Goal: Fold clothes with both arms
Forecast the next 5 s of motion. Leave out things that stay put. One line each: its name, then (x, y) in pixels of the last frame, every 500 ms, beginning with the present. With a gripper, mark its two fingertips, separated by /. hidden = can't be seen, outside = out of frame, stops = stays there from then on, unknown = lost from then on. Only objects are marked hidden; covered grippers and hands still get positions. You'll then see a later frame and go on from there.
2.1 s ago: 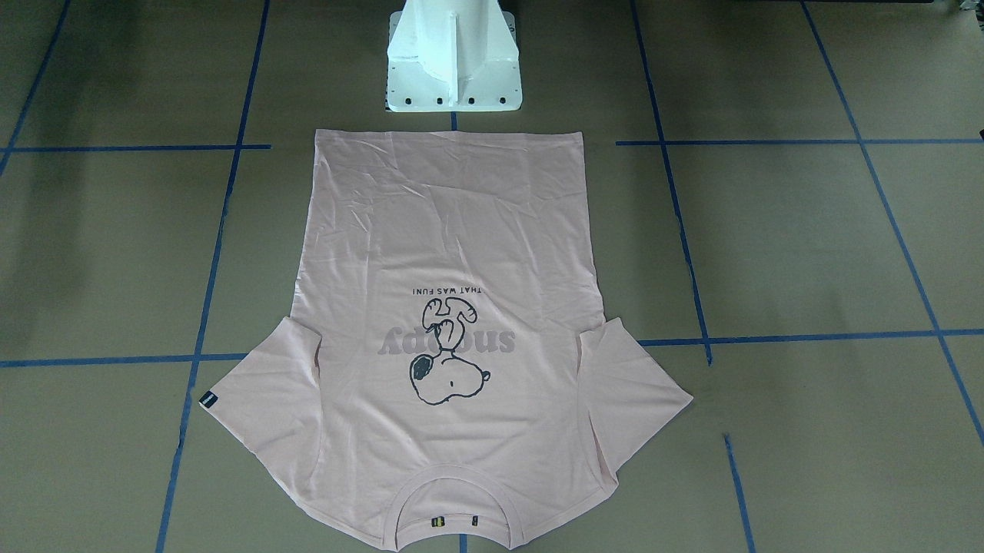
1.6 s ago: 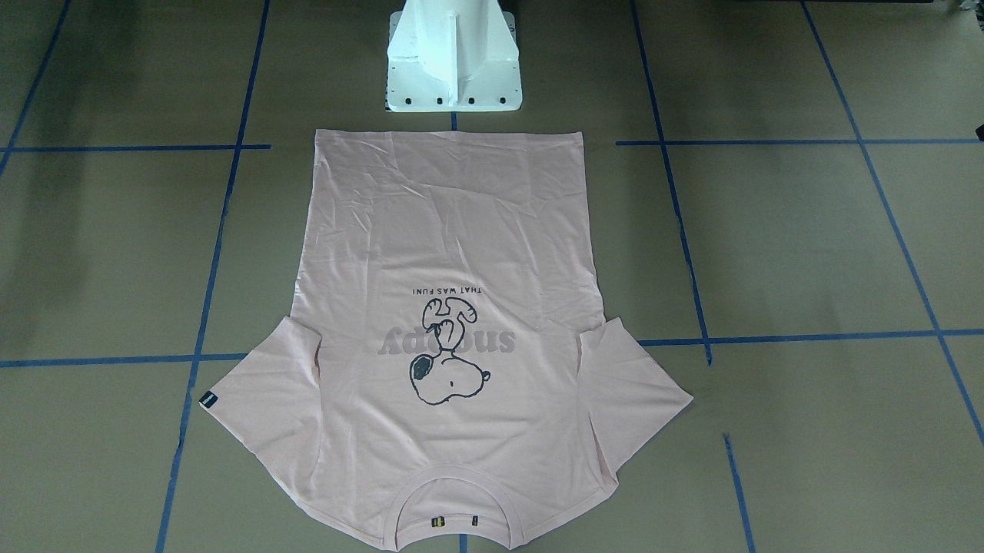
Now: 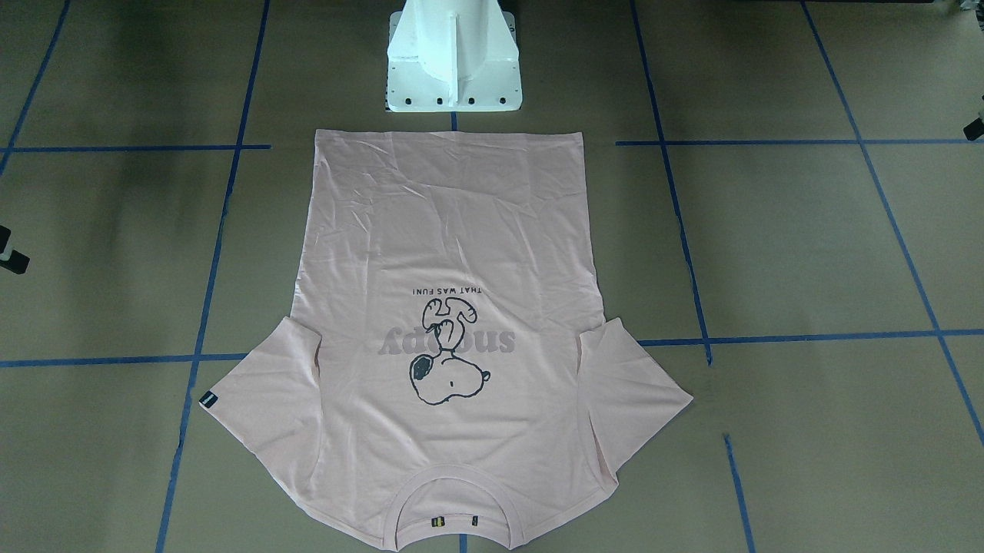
robot's right gripper: (22, 268)/outside (134, 376)/(74, 373) (235, 421)/(185, 411) (237, 430)/(198, 420) (220, 426)/(184, 416) (221, 420)/(188, 411) (219, 417)/(197, 411) (213, 409)/(212, 409) (269, 397)/(268, 397) (316, 416)/(315, 416) (350, 418)/(322, 411)

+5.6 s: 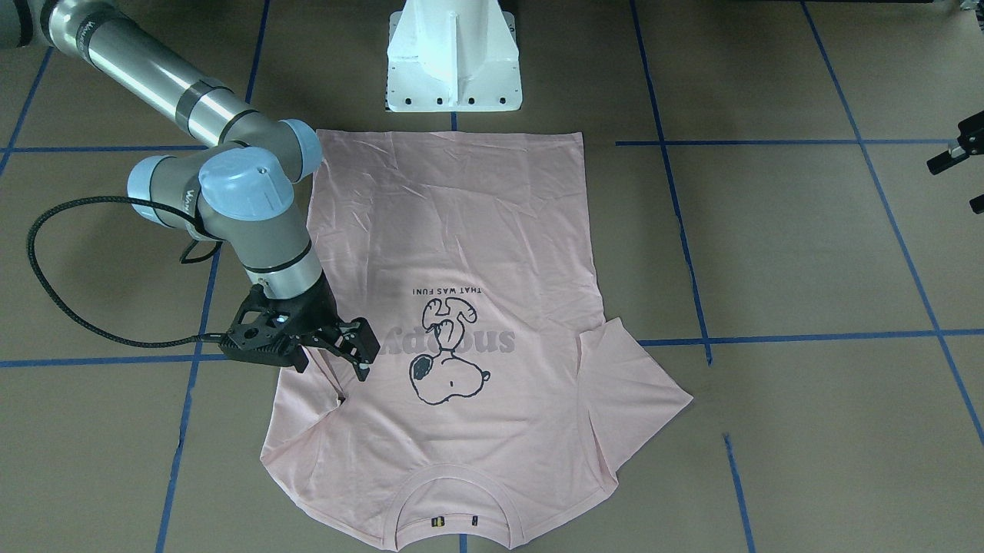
robot's left gripper: (971, 207)/(930, 171) (803, 299)/(753, 279) (768, 403)/(718, 389) (740, 422)/(694, 410) (712, 415)/(676, 405) (687, 411)/(686, 411) (639, 402)/(638, 402) (557, 408)/(556, 409) (546, 423)/(545, 423) (549, 417)/(530, 416) (533, 325)/(512, 321)
robot's right gripper: (365, 380)/(308, 373) (338, 315)/(283, 314) (304, 255)/(251, 259) (296, 247)/(244, 252) (300, 245)/(247, 250) (301, 246)/(248, 251) (301, 246)/(249, 251) (301, 245)/(249, 250) (303, 244)/(251, 249) (315, 238)/(264, 243) (372, 180)/(331, 179)

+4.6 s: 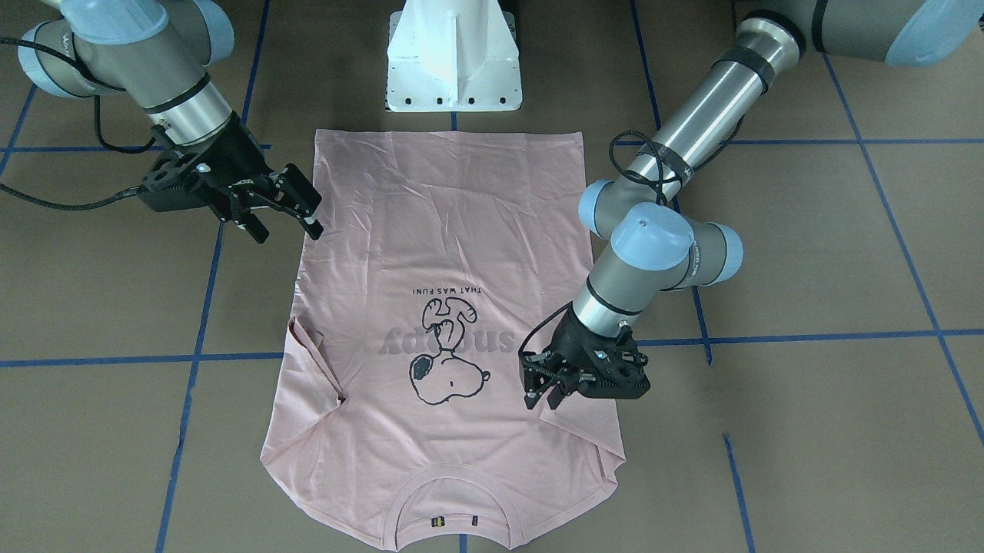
robot's left gripper: (547, 408)/(526, 407) (533, 321)/(512, 317) (532, 312)/(510, 307) (532, 311)/(509, 306) (533, 310)/(511, 306) (534, 310)/(512, 306) (538, 311)/(516, 307) (540, 311)/(518, 307) (537, 307)/(515, 303) (550, 235)/(528, 233) (575, 165)/(546, 170)
robot's right gripper: (321, 235)/(270, 239) (373, 174)/(334, 172) (363, 148)/(332, 141) (351, 145)/(324, 136) (343, 146)/(321, 137) (333, 148)/(311, 138) (336, 144)/(312, 133) (331, 139)/(322, 135) (329, 134)/(328, 133) (334, 128)/(333, 127) (337, 126)/(336, 126)

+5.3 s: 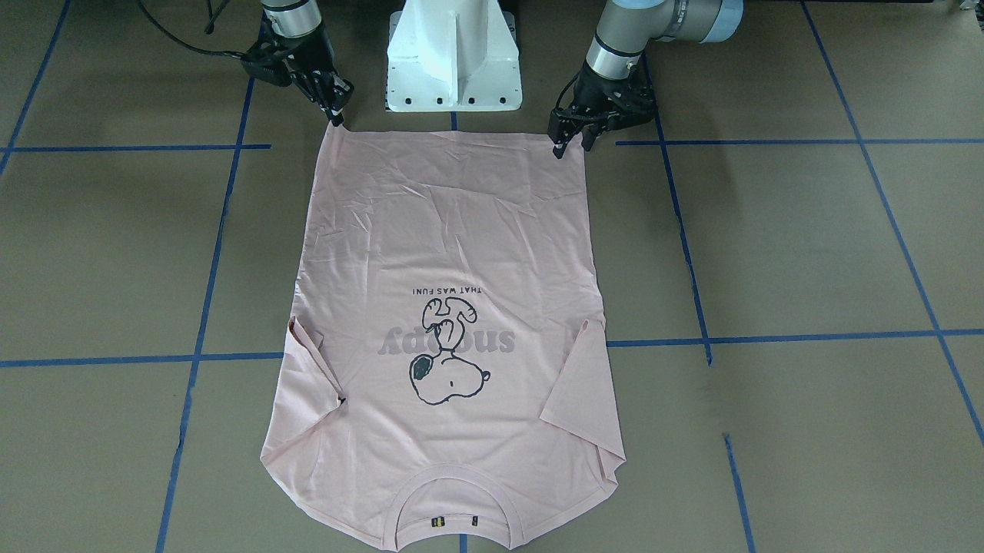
pink Snoopy T-shirt: (446, 341) (446, 341) (446, 341) (447, 332) (448, 322) (449, 313) (452, 317) (454, 327) (456, 345) (459, 361) (461, 367)
robot's left gripper: (583, 153)/(556, 159) (582, 140)/(556, 147) (585, 136)/(560, 144) (580, 141)/(568, 145) (571, 139)/(570, 139) (558, 97)/(557, 98) (563, 85)/(562, 85) (596, 187)/(595, 187) (620, 262)/(619, 263) (629, 307)/(628, 308) (640, 385)/(639, 385)
robot's right gripper: (339, 126)/(338, 125) (339, 125)/(338, 125) (339, 126)/(338, 126) (339, 127)/(338, 126) (337, 126)/(336, 126) (323, 108)/(322, 108) (317, 115)/(317, 115) (323, 221)/(322, 221) (287, 325)/(286, 324) (290, 390)/(289, 389) (294, 434)/(293, 433)

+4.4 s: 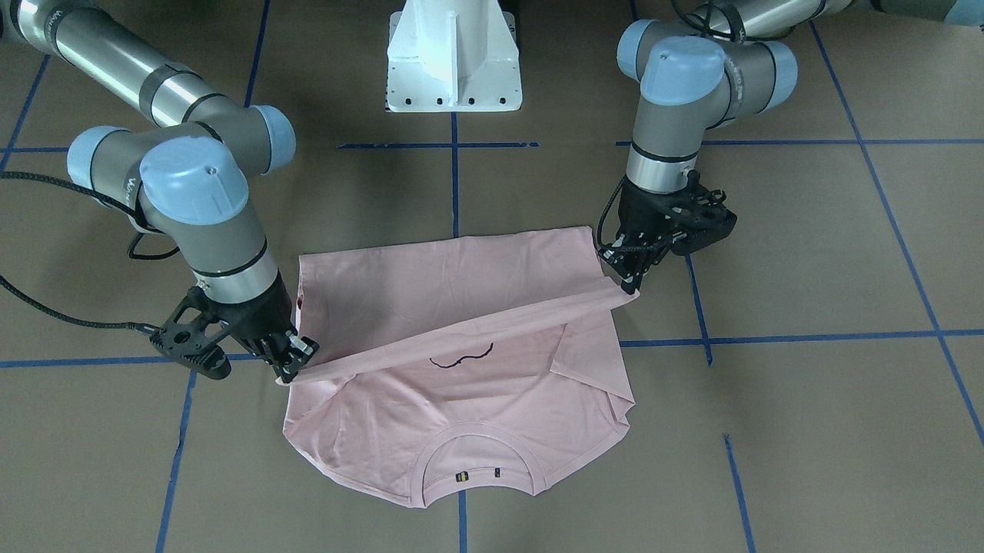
pink Snoopy T-shirt: (458, 359) (461, 366) (464, 372) (468, 377) stops
robot's left gripper: (630, 295)/(628, 295) (637, 377)/(636, 377) (648, 401)/(647, 402) (650, 413)/(648, 414) (650, 416)/(643, 419) (653, 379)/(609, 393) (625, 340)/(581, 346) (616, 335)/(573, 339) stops
robot's right gripper: (290, 379)/(289, 379) (293, 430)/(292, 429) (297, 438)/(296, 438) (305, 434)/(304, 434) (324, 435)/(300, 427) (336, 407)/(280, 393) (343, 315)/(295, 303) (343, 301)/(306, 284) (327, 293)/(297, 275) (333, 285)/(306, 269) (332, 284)/(309, 269)

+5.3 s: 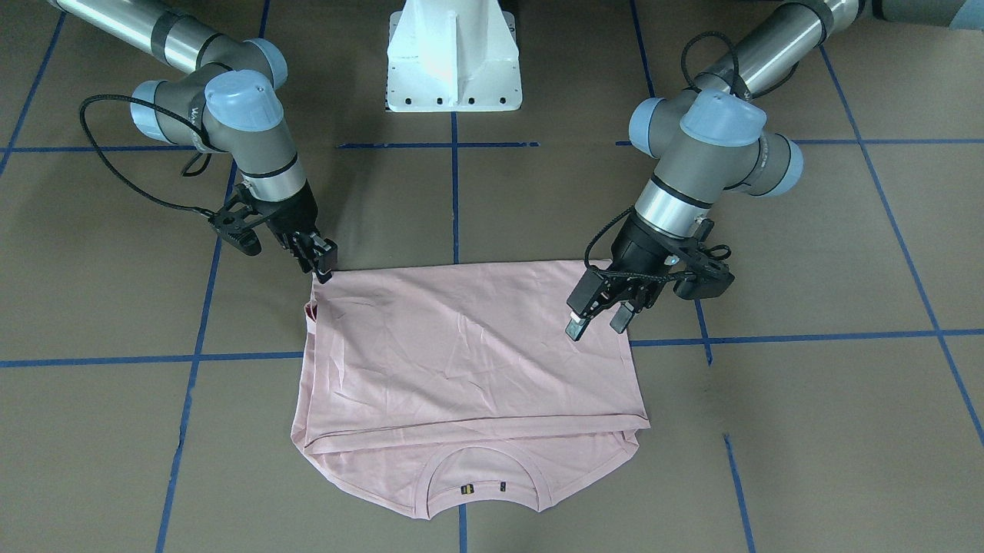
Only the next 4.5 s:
pink Snoopy T-shirt: (469, 379) (462, 374) (455, 369) (427, 324) (390, 266) (385, 258) stops
robot's left gripper: (613, 334)/(571, 340) (612, 333)/(570, 339) (611, 332)/(570, 338) (605, 327)/(564, 333) (600, 323)/(560, 327) (575, 286)/(536, 289) (558, 222)/(517, 233) (571, 221)/(533, 235) (567, 224)/(533, 237) (549, 232)/(546, 233)
robot's right gripper: (327, 282)/(311, 272) (319, 276)/(319, 276) (308, 262)/(308, 261) (289, 201)/(288, 201) (310, 110)/(310, 110) (320, 101)/(305, 94) (313, 123)/(283, 107) (305, 156)/(276, 138) (306, 160)/(277, 142) (309, 163)/(280, 145)

